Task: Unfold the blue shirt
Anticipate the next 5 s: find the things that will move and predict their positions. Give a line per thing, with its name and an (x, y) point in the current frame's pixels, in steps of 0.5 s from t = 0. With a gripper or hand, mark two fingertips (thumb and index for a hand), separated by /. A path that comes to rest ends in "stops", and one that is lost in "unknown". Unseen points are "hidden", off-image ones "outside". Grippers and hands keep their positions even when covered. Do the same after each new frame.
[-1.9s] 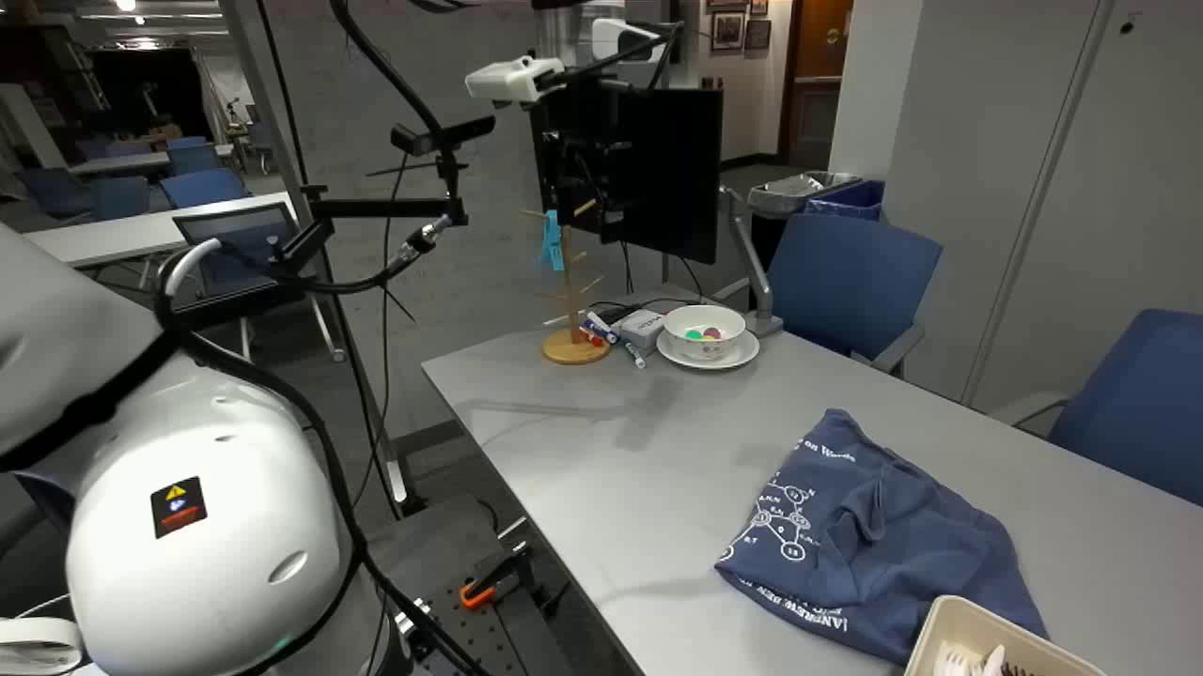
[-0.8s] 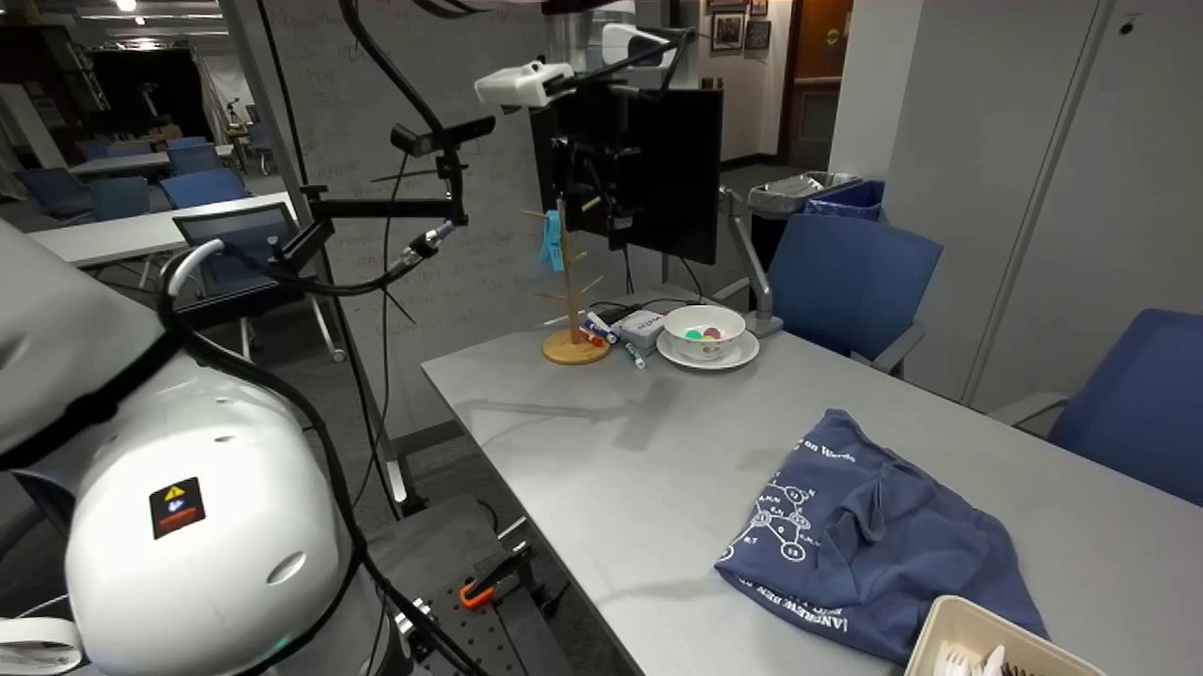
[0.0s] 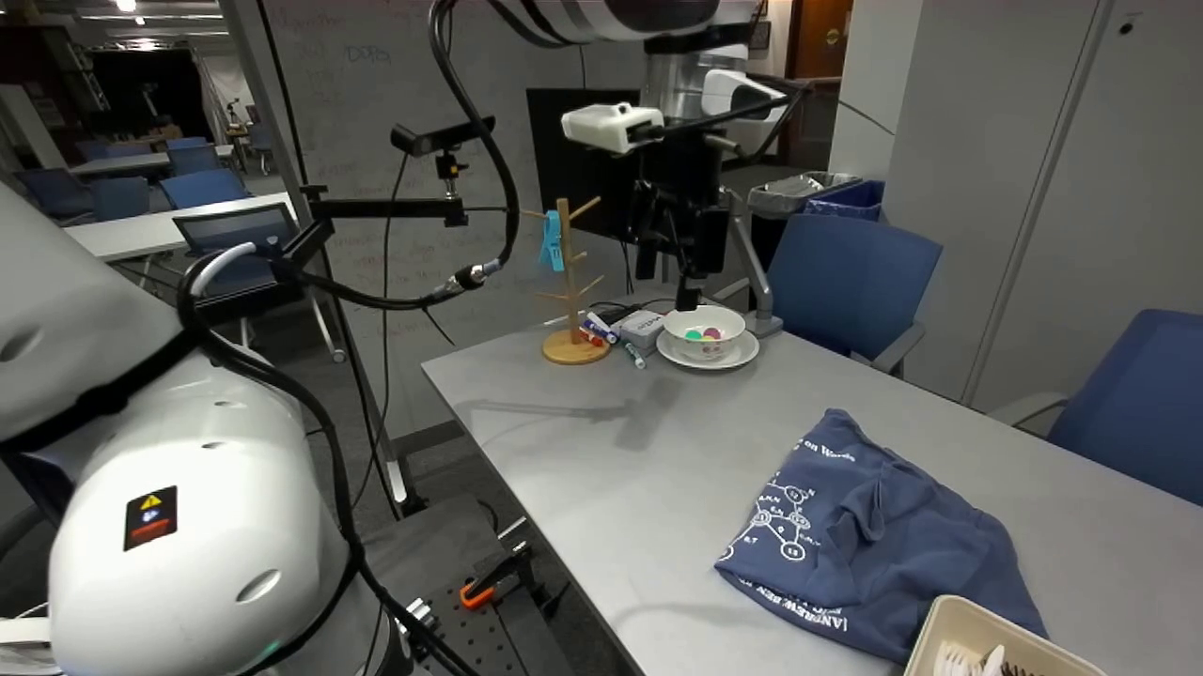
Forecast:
gripper: (688, 309)/(649, 281) (731, 345)/(681, 318) (809, 403)/(744, 368) (825, 420)/(756, 388) (868, 475)/(795, 452) (888, 506)/(815, 484) (871, 533)/(798, 511) (884, 546)/(811, 527) (895, 544)/(835, 528) (868, 534)/(845, 528) (860, 516)/(856, 515)

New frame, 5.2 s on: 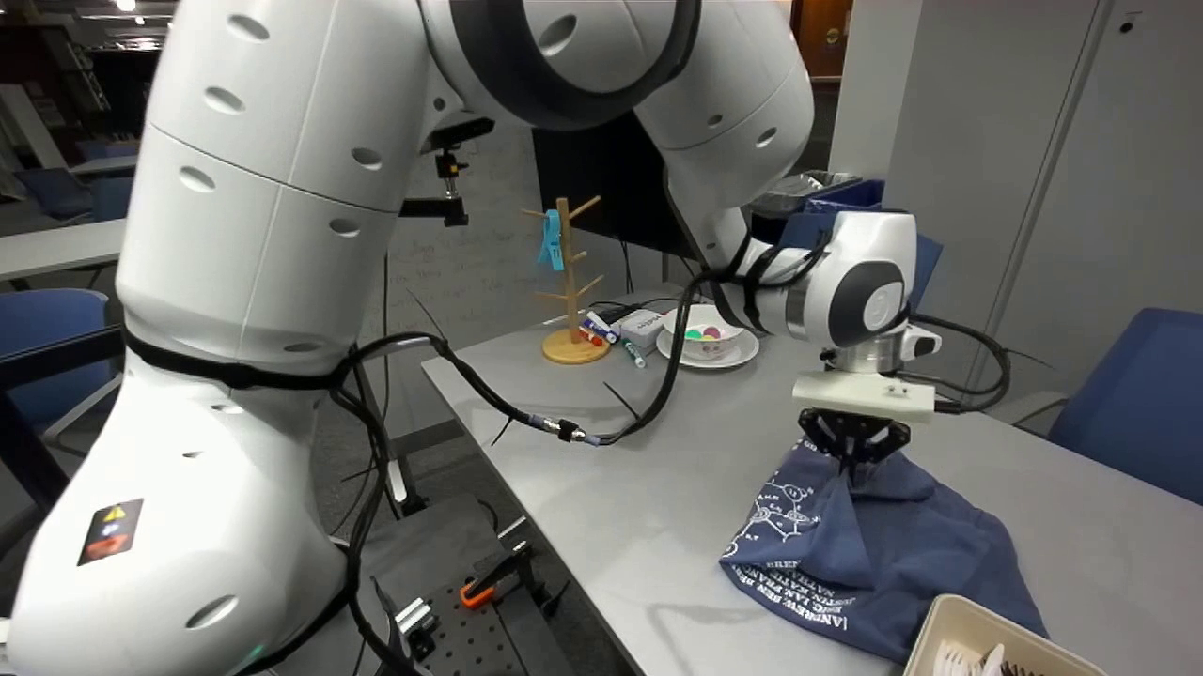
blue shirt: (882, 543) (872, 529) (835, 498) (833, 500) (832, 501) (831, 503) (831, 503) (831, 503) (831, 503) (831, 502) (794, 484)
gripper: (850, 484)/(845, 483) (787, 390)/(783, 390) (719, 365)/(716, 365) (677, 386)/(675, 386) (696, 405)/(667, 408) (746, 417)/(701, 421) (765, 429)/(718, 433) (757, 442)/(713, 444) (744, 458)/(728, 458) (738, 441)/(737, 441) (686, 381)/(685, 381)

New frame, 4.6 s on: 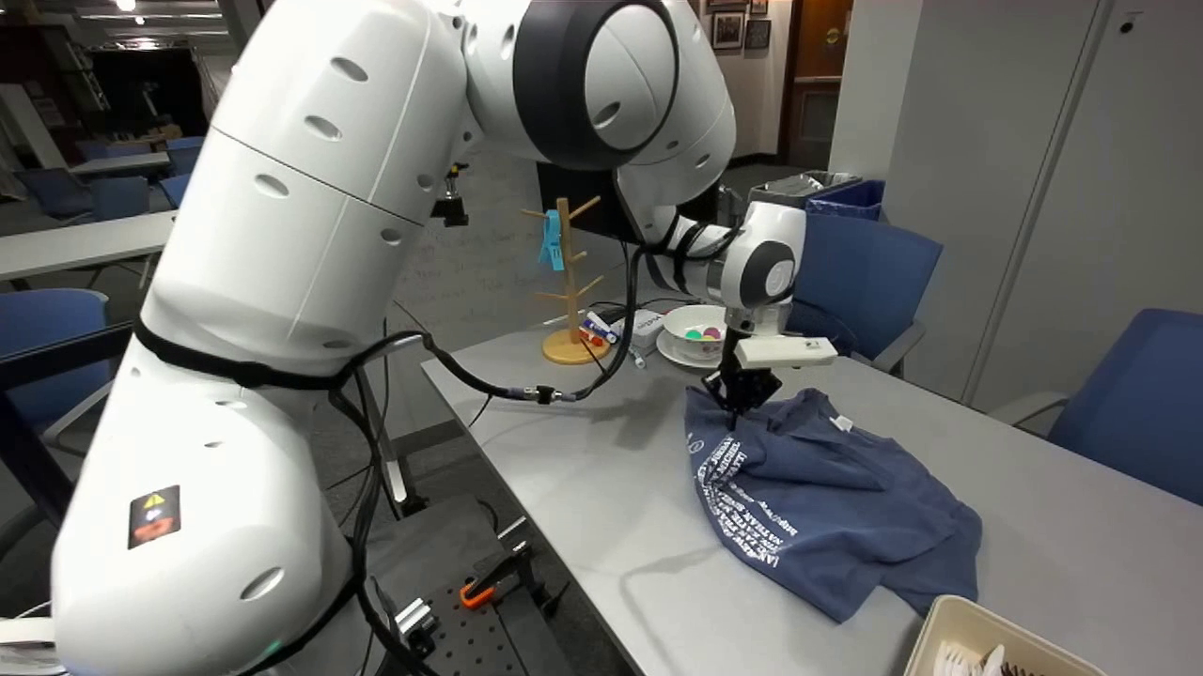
blue shirt: (831, 501) (785, 480) (754, 469) stops
human hand: outside outside outside outside outside (0, 278)/(8, 274) (6, 260)/(31, 262) (14, 244)/(57, 251) (53, 267)/(92, 269) (49, 275)/(87, 282) (15, 265)/(54, 278)
gripper: (734, 431)/(733, 431) (669, 373)/(667, 374) (612, 394)/(611, 394) (613, 420)/(597, 421) (656, 386)/(623, 386) (710, 372)/(667, 374) (742, 395)/(699, 402) (770, 381)/(730, 393) (766, 376)/(728, 386) (756, 393)/(719, 399) (741, 406)/(720, 408)

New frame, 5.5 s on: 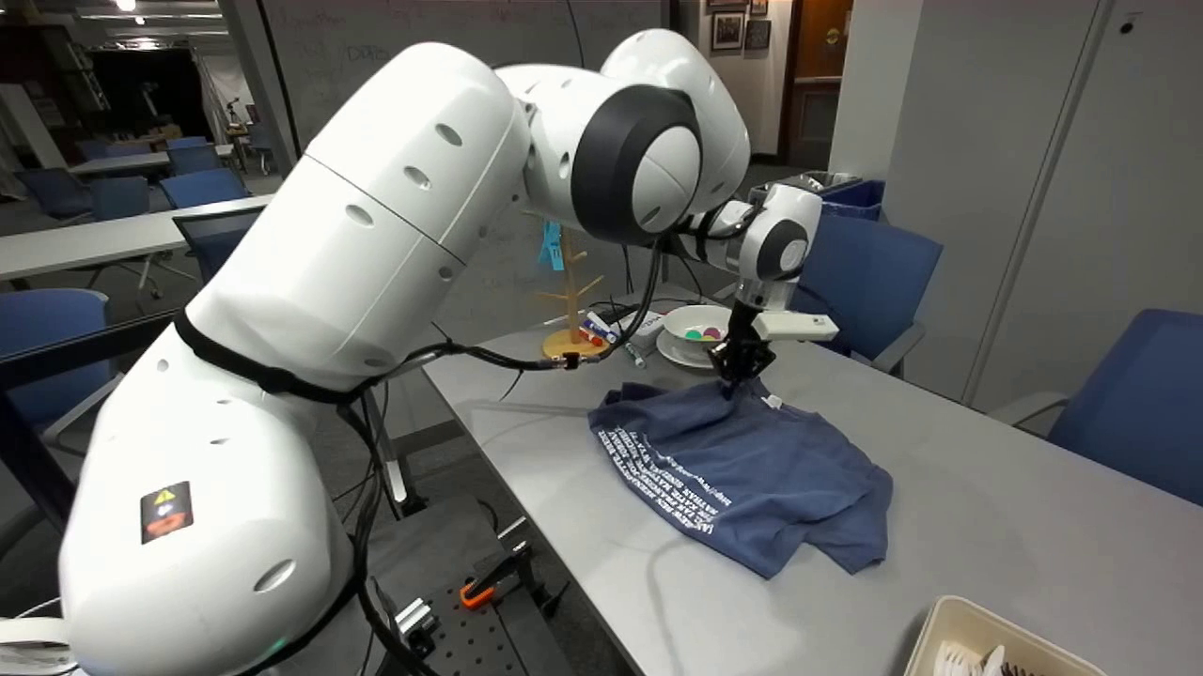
blue shirt: (746, 469) (745, 469) (733, 468) (680, 489) (664, 499) stops
gripper: (730, 399)/(729, 399) (702, 388)/(700, 388) (579, 406)/(578, 405) (480, 408)/(479, 407) (458, 420)/(450, 410) (492, 431)/(459, 396) (539, 417)/(490, 380) (577, 407)/(521, 380) (629, 402)/(575, 384) (689, 424)/(635, 411) (708, 472)/(658, 453)

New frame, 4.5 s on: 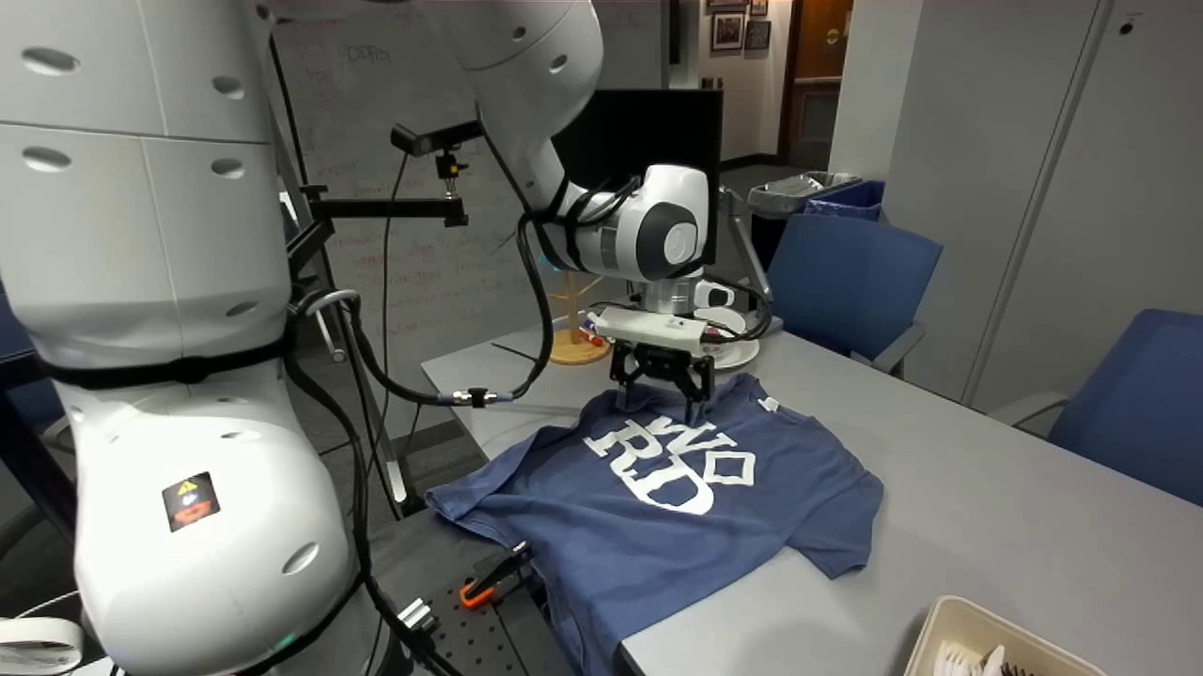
blue shirt: (658, 503) (661, 505) (664, 506) (677, 509) (712, 514) (748, 518) (766, 517) stops
human hand: outside outside outside outside outside (103, 400)/(130, 402) (53, 396)/(121, 387) outside outside outside outside
gripper: (687, 421)/(632, 408) (706, 470)/(656, 452) (744, 492)/(697, 469) (762, 504)/(716, 479) (821, 515)/(769, 489) (852, 512)/(799, 487) (872, 498)/(817, 476) (865, 488)/(810, 466) (832, 440)/(777, 421) (779, 380)/(723, 368) (730, 345)/(670, 339)

